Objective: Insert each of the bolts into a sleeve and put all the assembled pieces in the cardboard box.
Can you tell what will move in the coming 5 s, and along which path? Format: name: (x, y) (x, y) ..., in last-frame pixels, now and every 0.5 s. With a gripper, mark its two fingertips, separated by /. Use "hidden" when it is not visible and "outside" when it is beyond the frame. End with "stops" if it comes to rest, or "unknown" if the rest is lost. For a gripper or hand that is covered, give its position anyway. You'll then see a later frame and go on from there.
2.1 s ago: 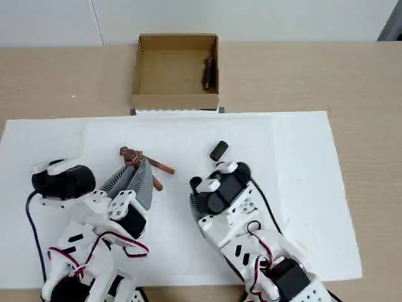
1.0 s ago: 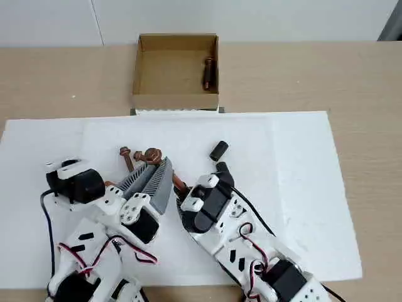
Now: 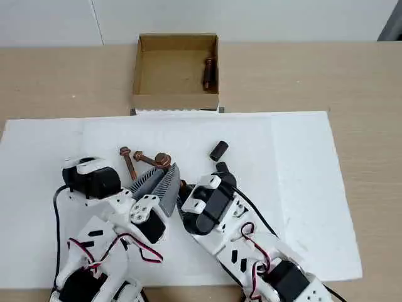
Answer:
copper-colored bolt: (175, 176) (183, 188) (184, 190) (188, 190) (204, 176) (210, 141) (199, 89) (189, 69) hidden hidden hidden
black sleeve: (186, 191) (184, 190) (183, 190) (187, 189) (203, 176) (210, 141) (199, 89) (189, 69) hidden hidden hidden
left gripper: (161, 167)/(175, 163) (169, 180)/(185, 179) (167, 178)/(190, 186) (155, 168)/(179, 175) (135, 168)/(148, 171) (124, 170)/(130, 170) (127, 174)/(133, 174) stops
right gripper: (179, 197)/(192, 186) (178, 196)/(190, 185) (177, 196)/(190, 185) (181, 194)/(194, 183) (195, 180)/(210, 173) (202, 147)/(217, 143) (192, 95)/(207, 90) (183, 73)/(197, 68) (181, 72)/(197, 65) (182, 74)/(201, 65) (193, 84)/(212, 76)

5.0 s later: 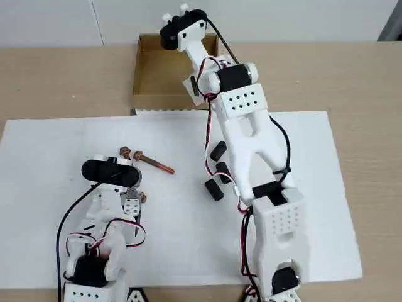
black sleeve: (224, 172) (224, 172) (224, 172) (224, 172) (223, 172) (223, 171) hidden hidden (256, 181) (270, 190) (269, 190)
left gripper: (128, 176)/(134, 176) (128, 176)/(134, 176) (128, 176)/(134, 176) (128, 176)/(134, 176) (128, 176)/(134, 176) (128, 176)/(134, 176) (126, 174)/(132, 174) (122, 170)/(129, 170) (115, 167)/(122, 167) (110, 153)/(119, 153) (116, 145)/(131, 146)
right gripper: (193, 84)/(212, 76) (200, 113)/(219, 107) (208, 147)/(226, 141) (213, 170)/(231, 165) (215, 175)/(231, 170) (216, 174)/(230, 170) (223, 168)/(237, 164) (236, 158)/(250, 154) (250, 186)/(264, 181) (264, 195)/(278, 191) (263, 195)/(276, 191)

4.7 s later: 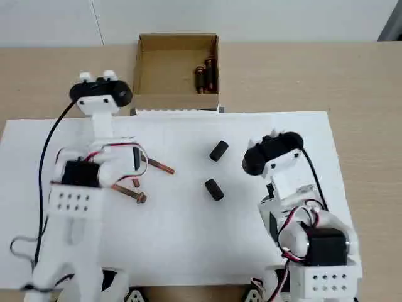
copper-colored bolt: (129, 166) (129, 166) (129, 166) (129, 166) (129, 166) (129, 167) (130, 163) (133, 157) (136, 150) (140, 159) (144, 167)
left gripper: (112, 149)/(122, 149) (119, 143)/(136, 144) (111, 148)/(126, 147) (122, 157)/(138, 160) (119, 158)/(132, 158) (119, 160)/(130, 160) (122, 156)/(133, 156) (127, 147)/(138, 148) (131, 138)/(142, 140) (135, 154)/(146, 156) (134, 165)/(146, 167)
right gripper: (266, 197)/(280, 193) (261, 194)/(274, 189) (259, 193)/(273, 188) (259, 193)/(273, 188) (259, 193)/(273, 188) (259, 193)/(273, 188) (260, 194)/(273, 189) (260, 195)/(274, 191) (260, 197)/(274, 193) (262, 188)/(276, 184) (256, 179)/(271, 176)

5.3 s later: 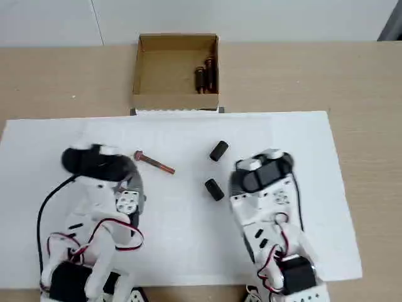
copper-colored bolt: hidden (135, 171) (155, 166) (159, 165) (164, 166) (173, 175) (182, 185) (183, 186) (186, 190) (198, 184) (205, 146)
black sleeve: (241, 170) (206, 174) (188, 182) (187, 182) (186, 184) (185, 186) (184, 186) (183, 186) (185, 189) (197, 183) (204, 146)
left gripper: (122, 162)/(134, 162) (124, 163)/(138, 159) (140, 158)/(154, 152) (143, 157)/(157, 151) (148, 158)/(163, 151) (159, 167)/(173, 161) (167, 177)/(185, 176) (166, 175)/(191, 181) (164, 166)/(189, 173) (125, 153)/(134, 155) (119, 159)/(125, 159)
right gripper: (232, 176)/(247, 172) (198, 178)/(213, 172) (180, 186)/(194, 176) (179, 187)/(192, 175) (177, 188)/(190, 175) (176, 189)/(188, 176) (176, 189)/(188, 177) (176, 190)/(188, 177) (177, 191)/(190, 177) (189, 188)/(203, 178) (196, 153)/(211, 145)

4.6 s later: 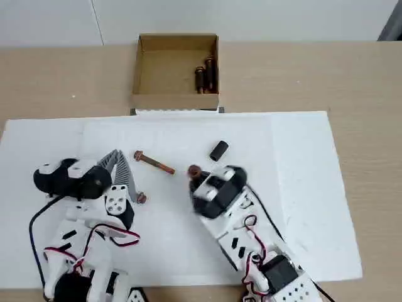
copper-colored bolt: (201, 183) (206, 137) (211, 91) (197, 48) (190, 66) (188, 74) (189, 80) stops
black sleeve: (200, 182) (205, 137) (211, 93) (197, 49) (189, 66) (187, 74) hidden (190, 82) stops
left gripper: (116, 150)/(121, 151) (120, 161)/(126, 161) (125, 171)/(131, 171) (128, 176)/(134, 176) (129, 177)/(135, 177) stops
right gripper: (192, 187)/(206, 178) (197, 144)/(212, 137) (203, 101)/(218, 96) (190, 57)/(205, 52) (183, 70)/(197, 65) (181, 78)/(196, 72) (187, 78)/(205, 72) (206, 98)/(224, 91) (222, 138)/(239, 132) (218, 184)/(234, 176) (214, 193)/(229, 184)

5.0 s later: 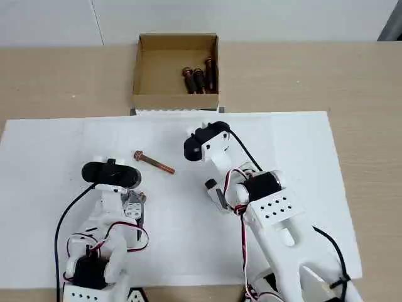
left gripper: (131, 179)/(137, 179) (131, 179)/(137, 179) (131, 179)/(137, 179) (131, 179)/(137, 179) (131, 179)/(137, 179) (131, 179)/(137, 179) (131, 179)/(137, 179) (130, 178)/(136, 178) (123, 171)/(130, 171) (109, 156)/(115, 157) (114, 158)/(116, 164)
right gripper: (214, 193)/(229, 184) (211, 192)/(227, 183) (208, 192)/(225, 182) (205, 192)/(223, 181) (206, 193)/(222, 183) (205, 190)/(219, 181) (202, 183)/(215, 174) (204, 178)/(217, 169) (230, 180)/(243, 174) (258, 188)/(272, 186) (259, 190)/(274, 187)

